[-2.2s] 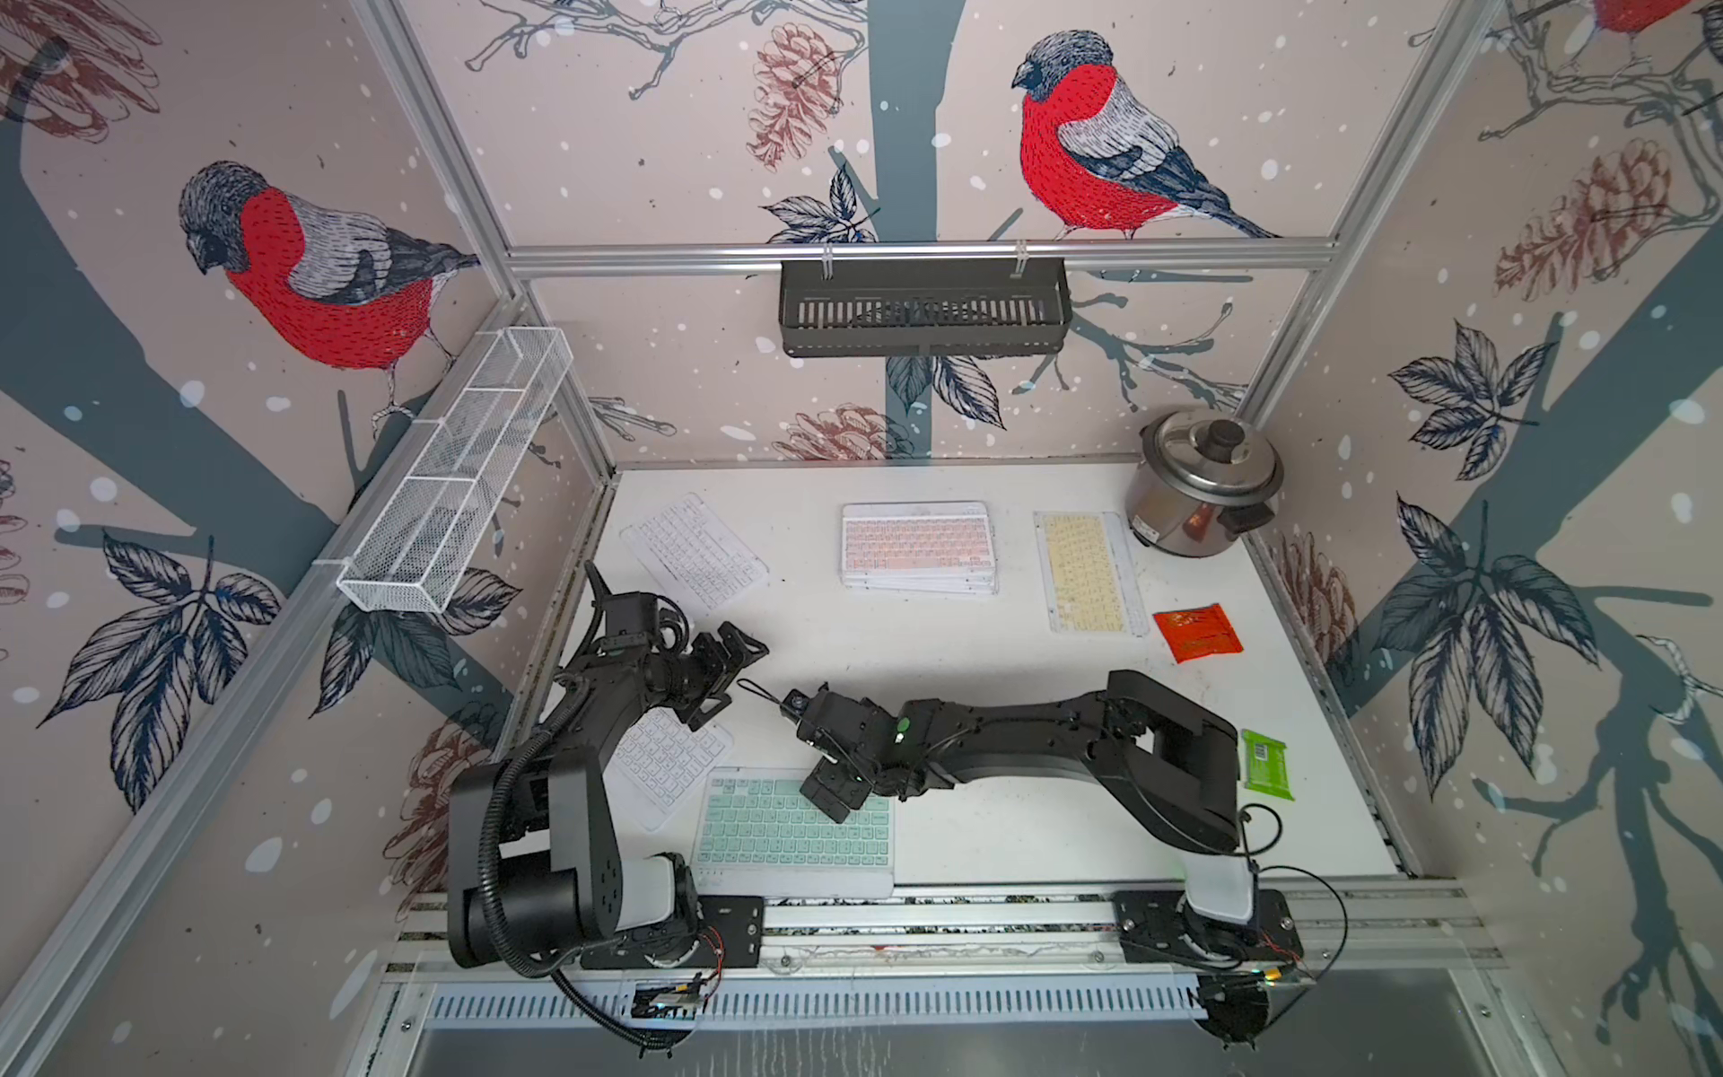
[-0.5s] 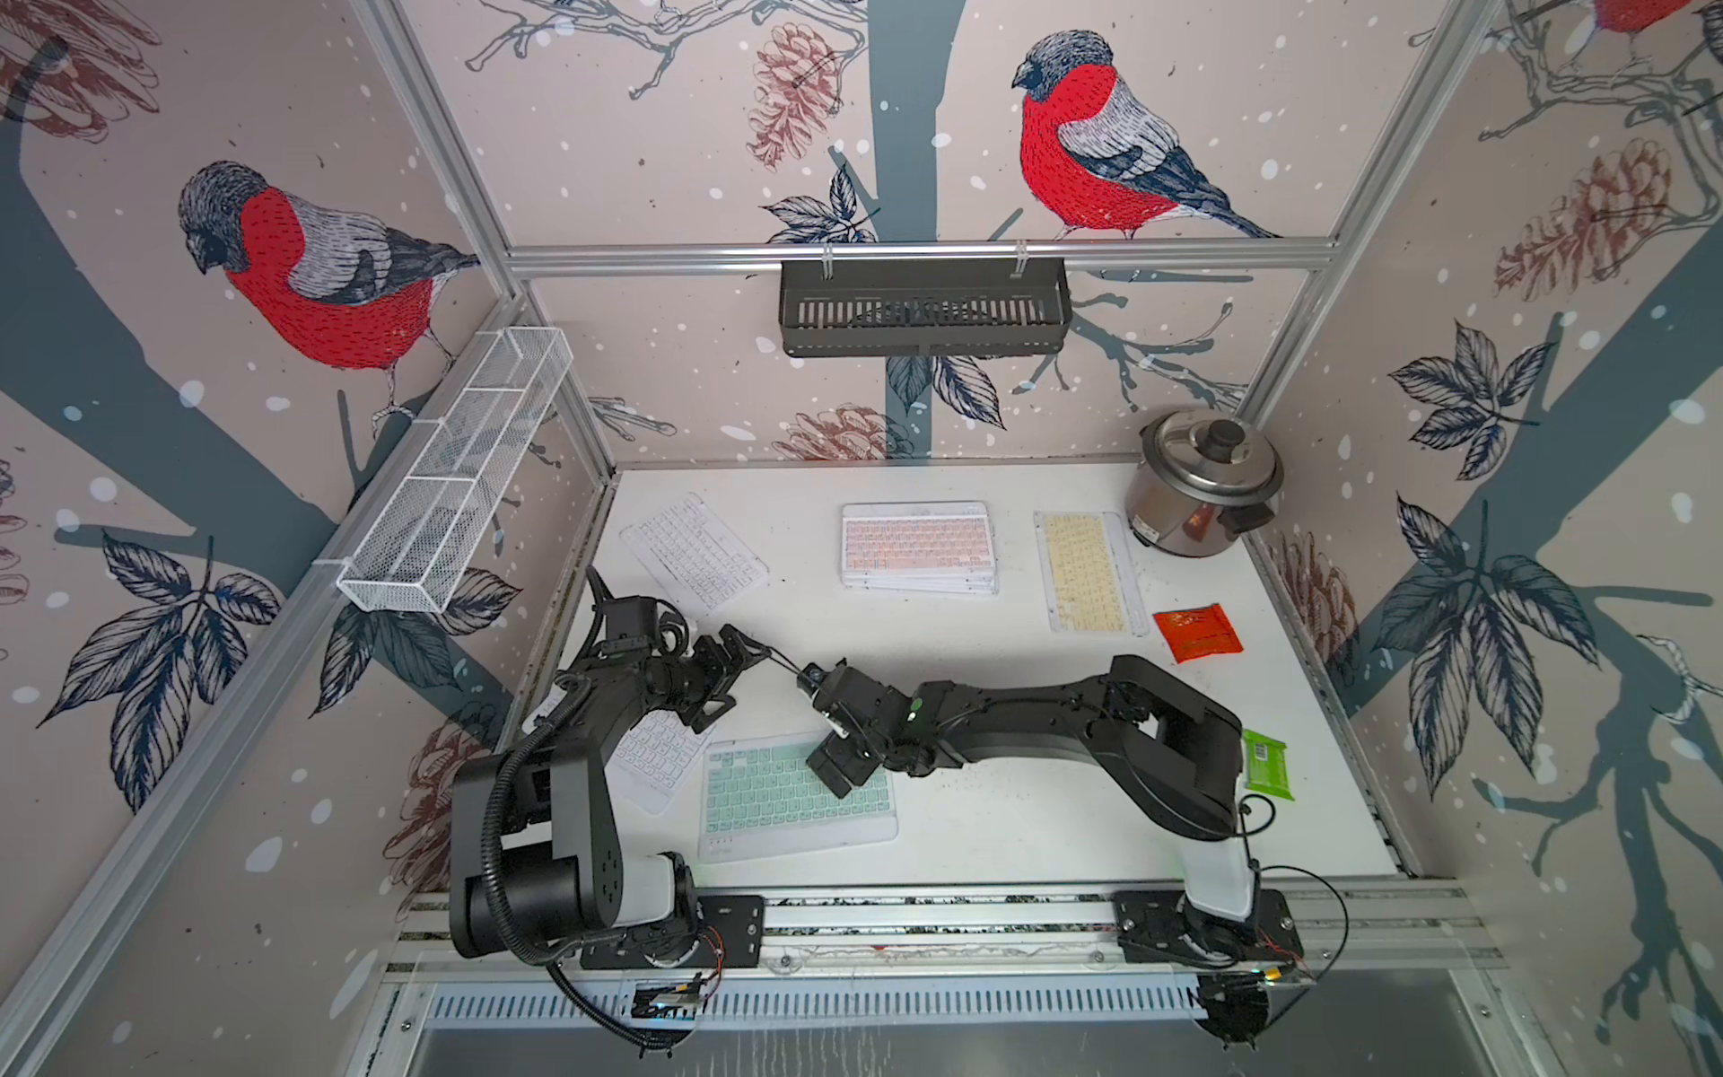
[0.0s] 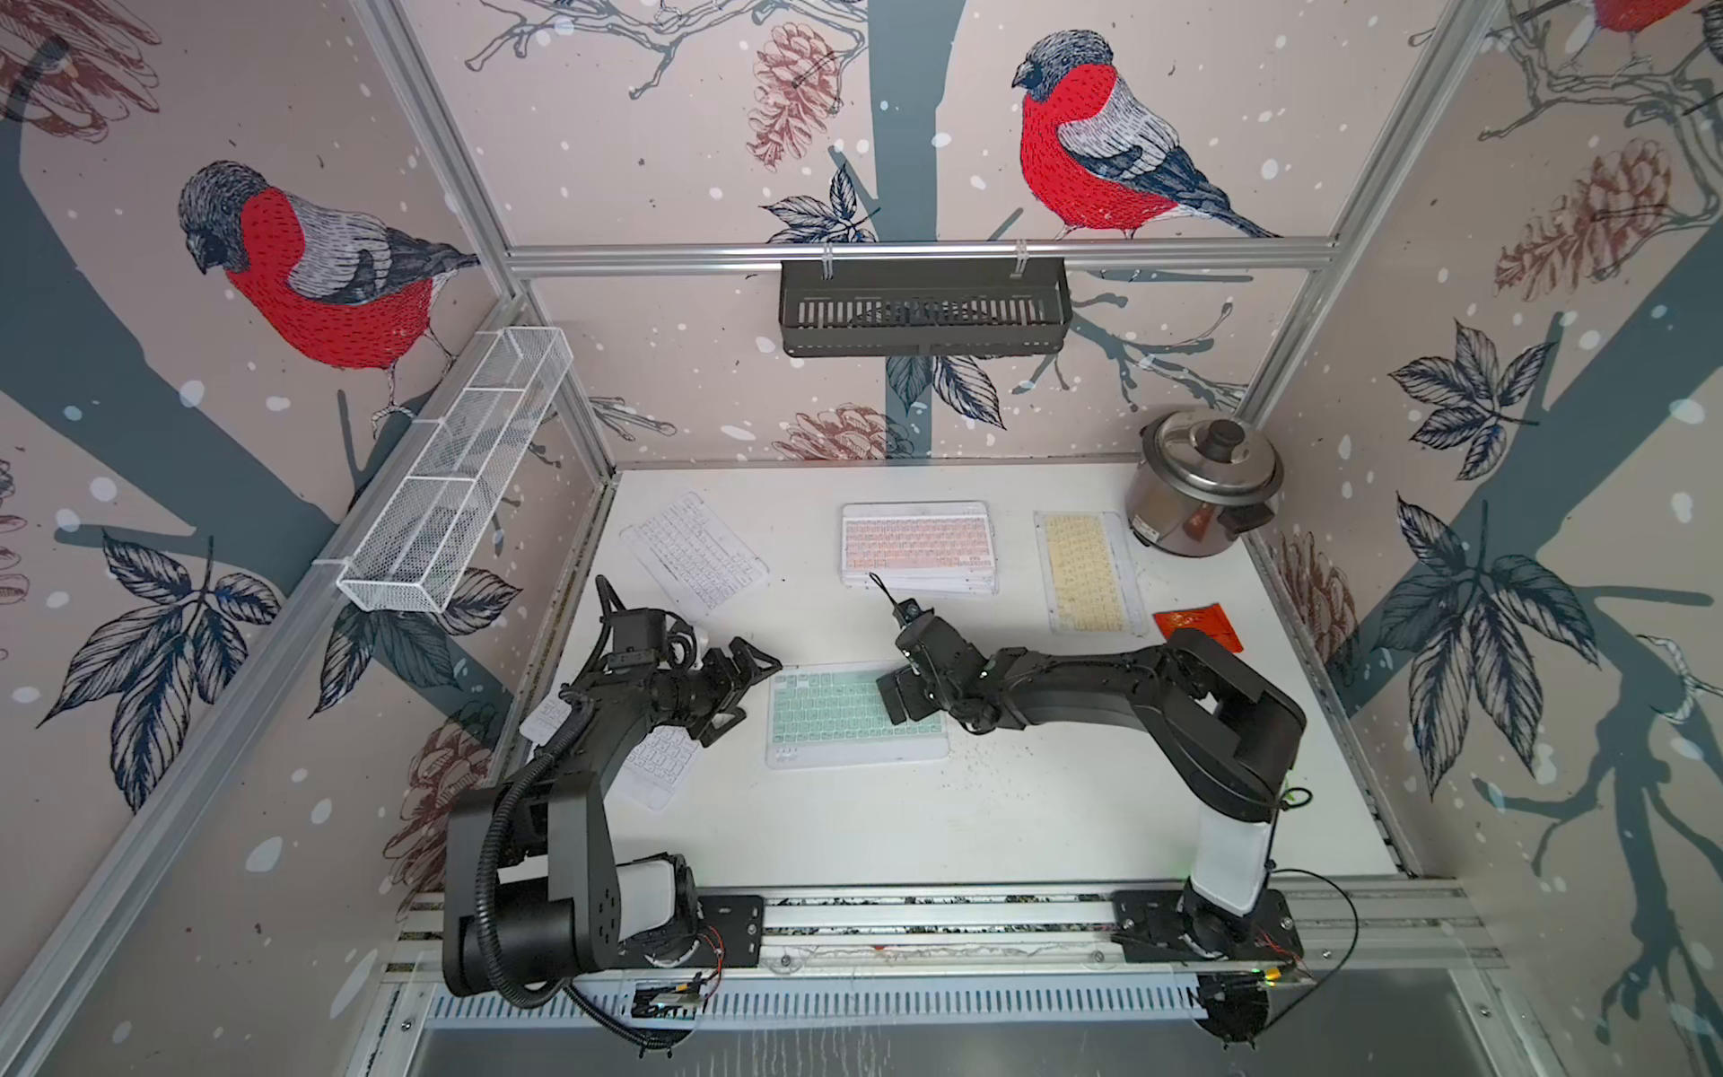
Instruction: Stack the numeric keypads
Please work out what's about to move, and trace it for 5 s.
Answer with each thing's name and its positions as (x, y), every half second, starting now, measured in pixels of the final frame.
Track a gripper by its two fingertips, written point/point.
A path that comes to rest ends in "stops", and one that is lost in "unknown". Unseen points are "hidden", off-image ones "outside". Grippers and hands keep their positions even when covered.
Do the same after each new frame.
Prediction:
green keyboard: (856, 716) (918, 719) (933, 707) (936, 699) (931, 695) (931, 695) (927, 691) (917, 681) (906, 661) stops
robot's left gripper: (745, 711)/(779, 665) (795, 747)/(825, 698) (845, 719)/(874, 672) (880, 661)/(913, 622) (837, 702)/(875, 663) (855, 758)/(888, 712) (866, 770)/(897, 722) (876, 747)/(905, 700) (822, 679)/(858, 639) (800, 652)/(846, 623) (823, 637)/(865, 607)
robot's right gripper: (893, 697)/(948, 670) (956, 678)/(1017, 664) (962, 697)/(1020, 685) (933, 724)/(985, 718) (969, 611)/(1021, 613) (939, 616)/(989, 609) (932, 626)/(982, 617) (942, 641)/(994, 633) (940, 687)/(994, 681) (961, 624)/(1006, 634) (963, 612)/(993, 628)

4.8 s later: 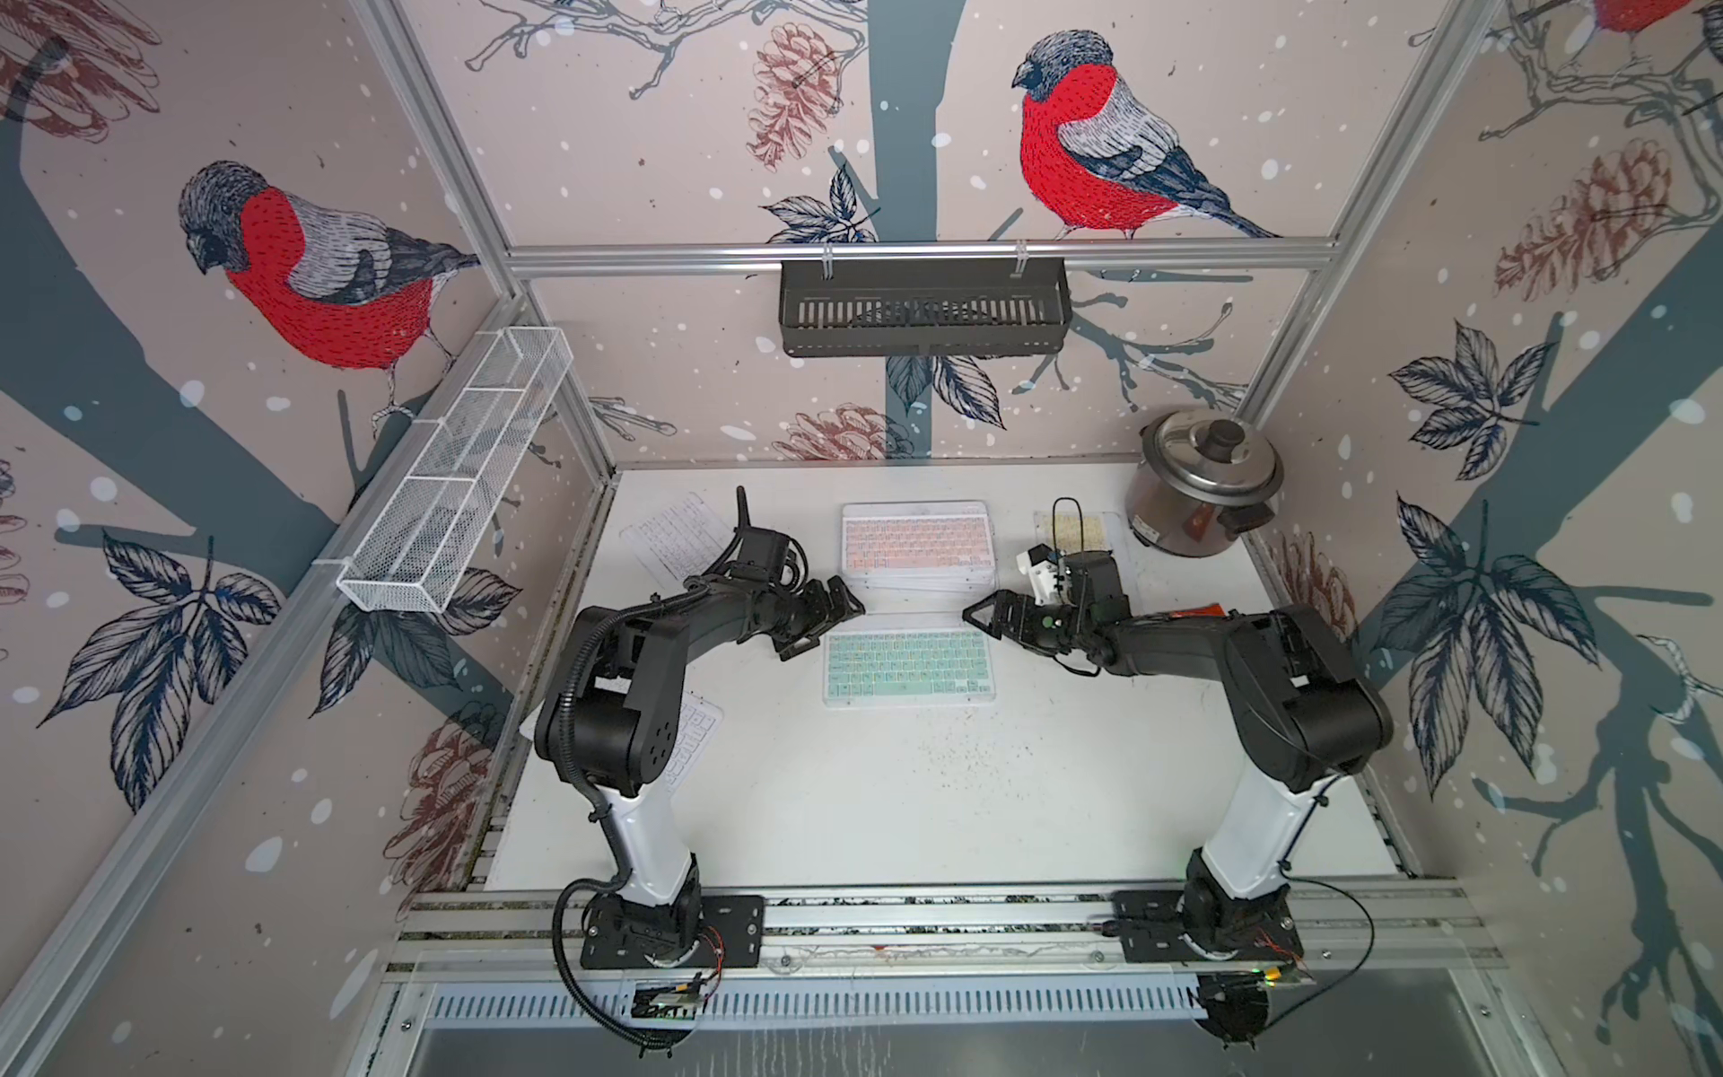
green keyboard: (907, 660) (909, 658) (910, 657) (910, 658) (914, 645) (928, 633) (936, 635) stops
robot's left gripper: (819, 639)/(861, 610) (826, 636)/(867, 605) (827, 633)/(868, 603) (829, 628)/(869, 598) (835, 626)/(871, 593) (846, 635)/(878, 598) (851, 645)/(881, 605) (852, 646)/(881, 605) (854, 646)/(883, 605) stops
robot's right gripper: (965, 615)/(1001, 629) (963, 605)/(990, 623) (964, 599)/(988, 619) (969, 593)/(987, 617) (975, 573)/(989, 595) (970, 542)/(986, 563) (978, 533)/(989, 561) (991, 528)/(993, 563) (1004, 526)/(996, 566) (986, 552)/(975, 599) (983, 555)/(993, 600)

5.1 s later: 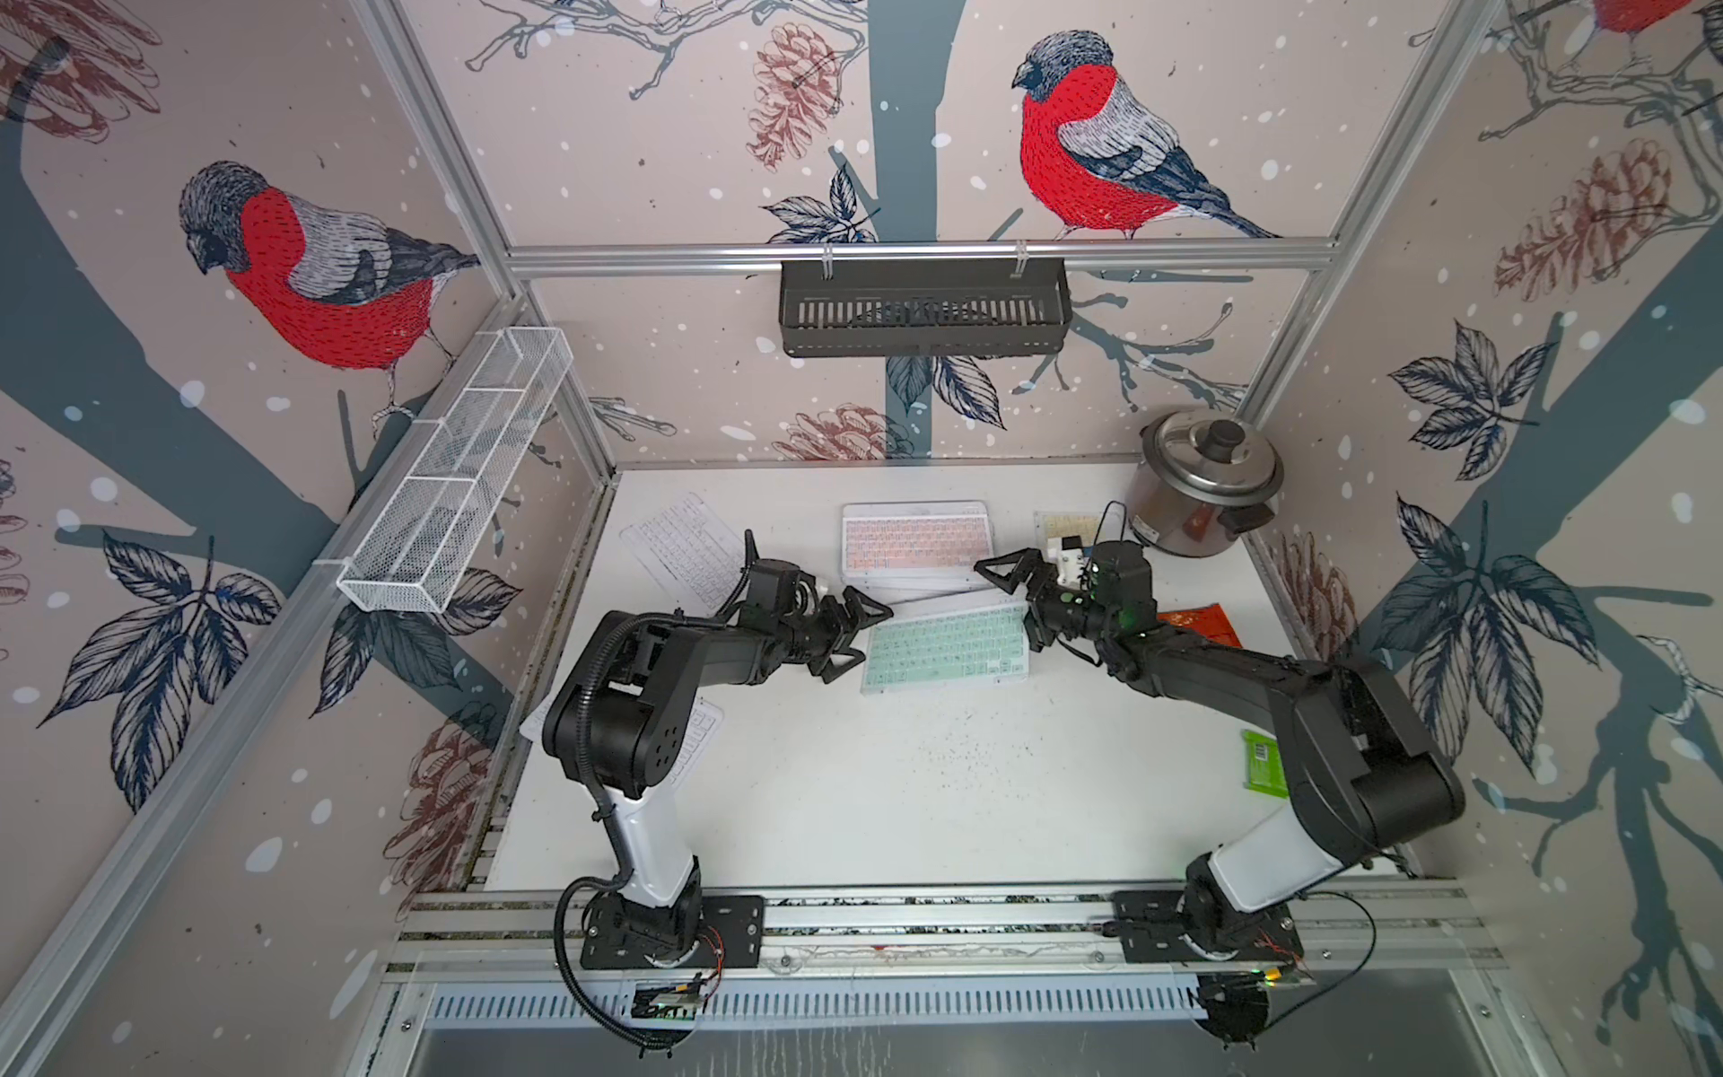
green keyboard: (945, 641) (952, 650) (942, 641) (930, 595) (918, 541) stops
robot's left gripper: (865, 654)/(891, 613) (865, 655)/(890, 614) (861, 636)/(888, 596) (820, 543)/(855, 513) (825, 515)/(860, 487) (821, 521)/(858, 494) (835, 524)/(872, 499) stops
robot's right gripper: (978, 565)/(995, 608) (995, 615)/(1021, 634) (1012, 620)/(1014, 621) (1003, 534)/(1004, 535) (982, 490)/(982, 491) (983, 500)/(983, 501) (982, 502)/(983, 505) (981, 506)/(987, 513) (964, 502)/(982, 513) (964, 502)/(996, 513) (943, 519)/(989, 530)

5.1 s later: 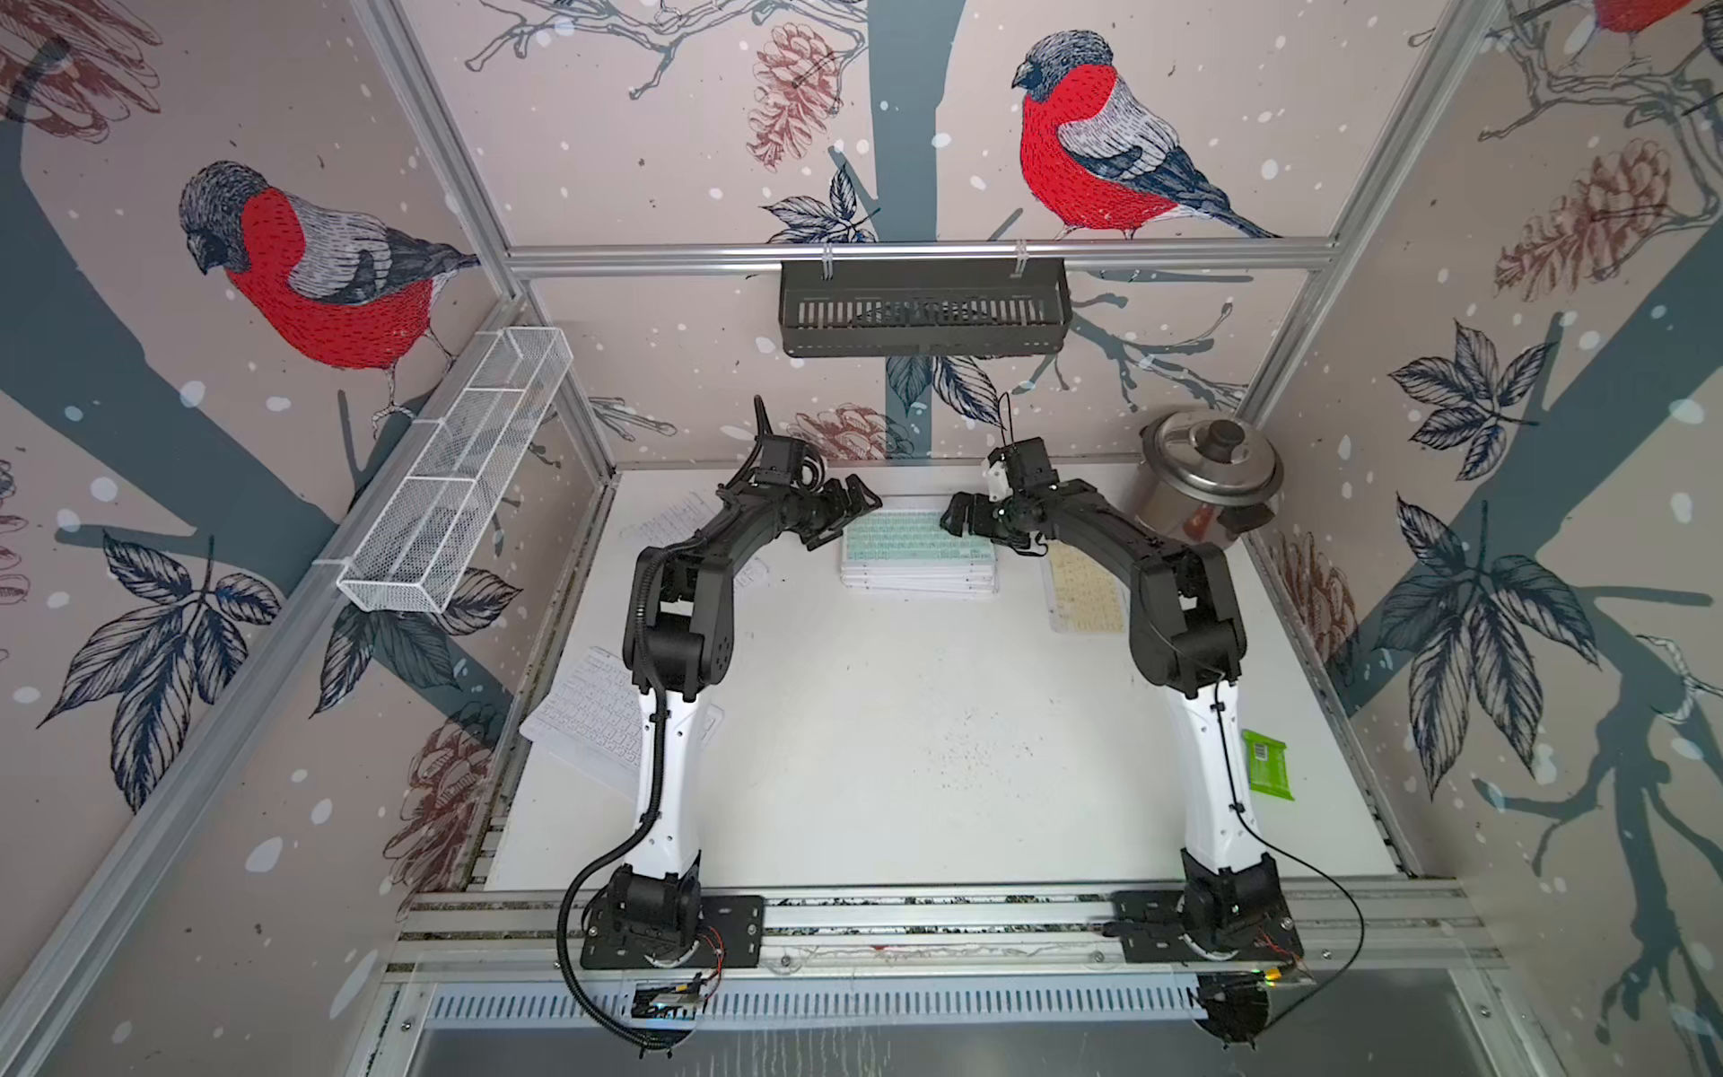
yellow keyboard: (1090, 574) (1090, 574) (1090, 574) (1090, 574) (1090, 574) (1072, 613) (1051, 652) (1044, 664) (1042, 653) (1037, 629) (1044, 627)
robot's left gripper: (844, 527)/(880, 501) (845, 528)/(881, 501) (822, 520)/(864, 494) (925, 580)/(971, 565) (943, 580)/(986, 564) (936, 591)/(980, 574) (923, 659)/(967, 638) (973, 743)/(1021, 720) (989, 695)/(1032, 669) (952, 686)/(995, 663) (953, 682)/(994, 657)
robot's right gripper: (942, 522)/(989, 532) (943, 529)/(992, 541) (1026, 503)/(1080, 516) (1033, 496)/(1087, 498) (1049, 504)/(1102, 507) (1047, 537)/(1101, 544) (1028, 582)/(1084, 591) (1038, 582)/(1093, 594) (1044, 614)/(1099, 627) (1061, 587)/(1116, 608) (1048, 559)/(1103, 574)

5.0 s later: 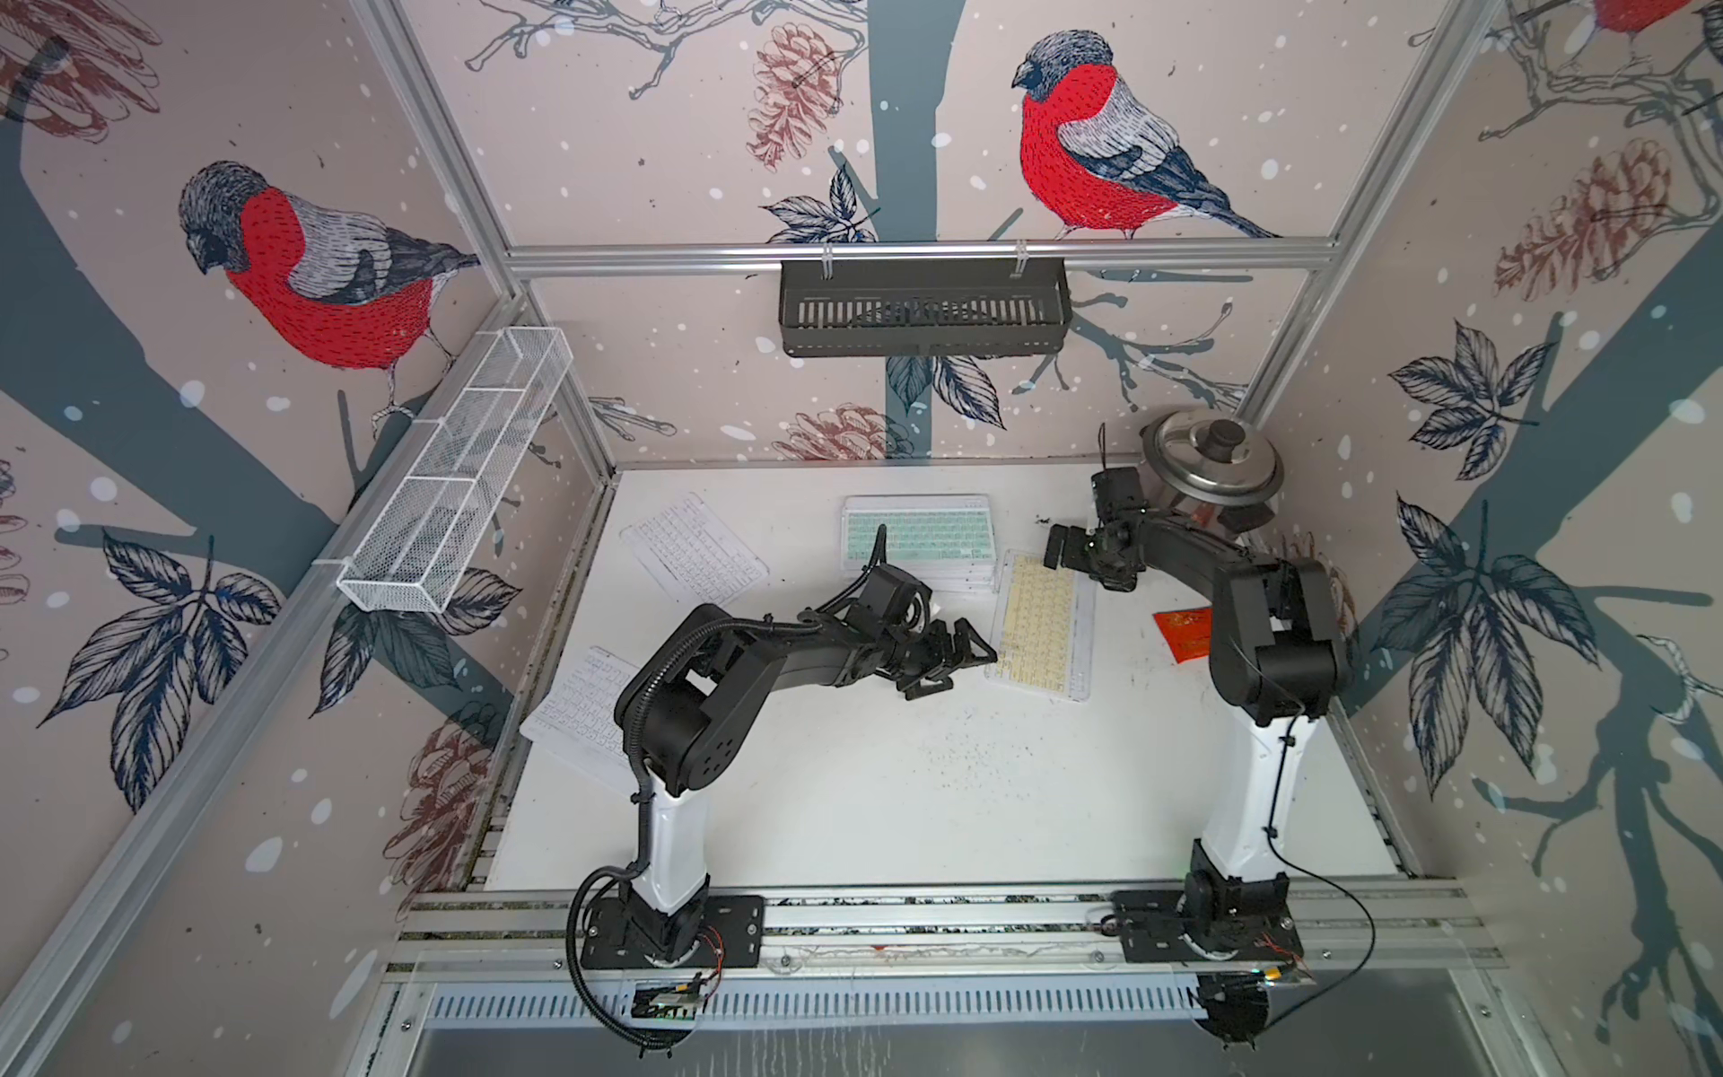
yellow keyboard: (1044, 627) (1044, 625) (1057, 627) (1082, 636) (1088, 647) (1090, 666) (1090, 670) (1065, 693) (1048, 694) (1033, 690) (953, 716)
robot's left gripper: (953, 682)/(995, 657) (964, 683)/(1006, 658) (1013, 672)/(1057, 657) (1036, 703)/(1081, 684) (941, 654)/(984, 632) (946, 653)/(988, 630) (940, 653)/(981, 630) (894, 651)/(934, 625) (944, 638)/(988, 619) (946, 652)/(993, 635) (870, 668)/(914, 643)
robot's right gripper: (1048, 557)/(1103, 572) (1031, 536)/(1084, 546) (1035, 535)/(1085, 549) (1053, 544)/(1104, 563) (1024, 552)/(1075, 563) (1039, 557)/(1088, 574) (1053, 570)/(1106, 587) (981, 592)/(1035, 600) (1112, 658)/(1172, 692) (1083, 679)/(1140, 713) (979, 649)/(1031, 675)

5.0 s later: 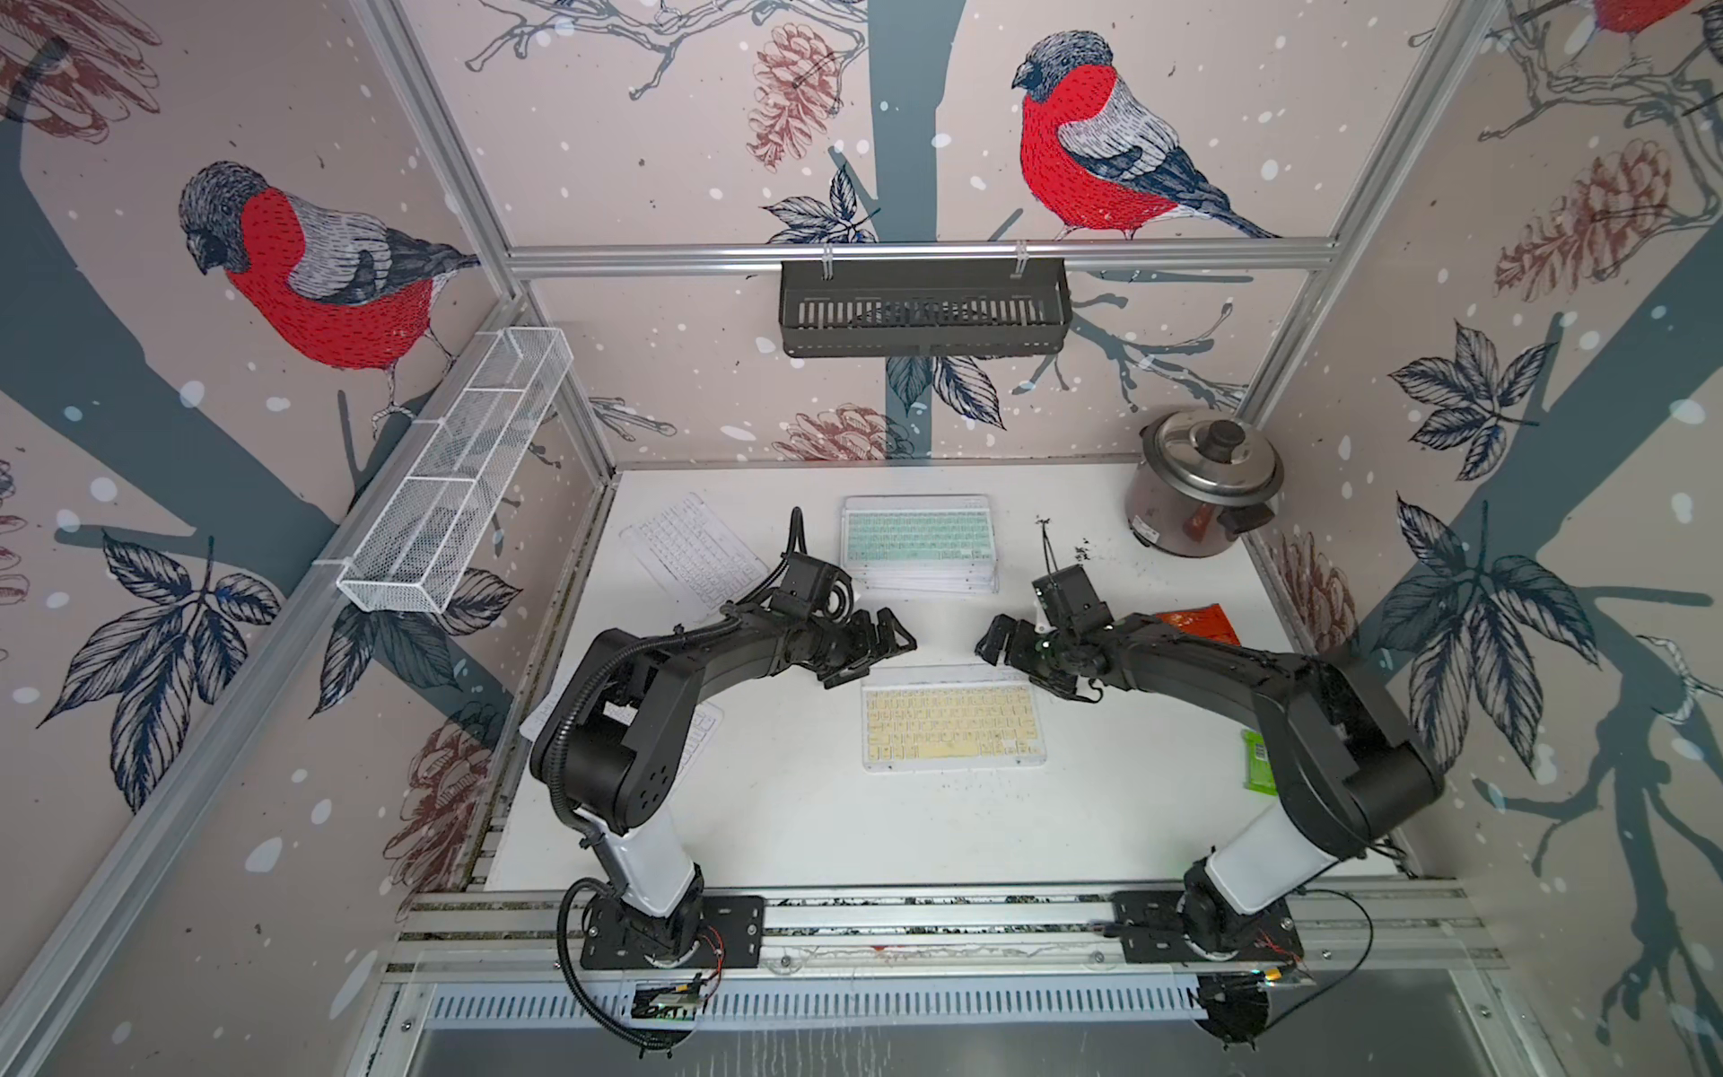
yellow keyboard: (953, 716) (923, 724) (928, 719) (947, 698) (944, 690) (941, 682) (941, 675) stops
robot's left gripper: (870, 667)/(914, 643) (821, 650)/(870, 626) (833, 738)/(876, 707) (862, 667)/(902, 637) (855, 648)/(896, 619) stops
robot's right gripper: (979, 649)/(1032, 675) (974, 642)/(1027, 666) (965, 659)/(1019, 672) (978, 642)/(1026, 664) (993, 624)/(1037, 651) (989, 626)/(1024, 651) (995, 622)/(1025, 647) (1002, 618)/(1028, 643) stops

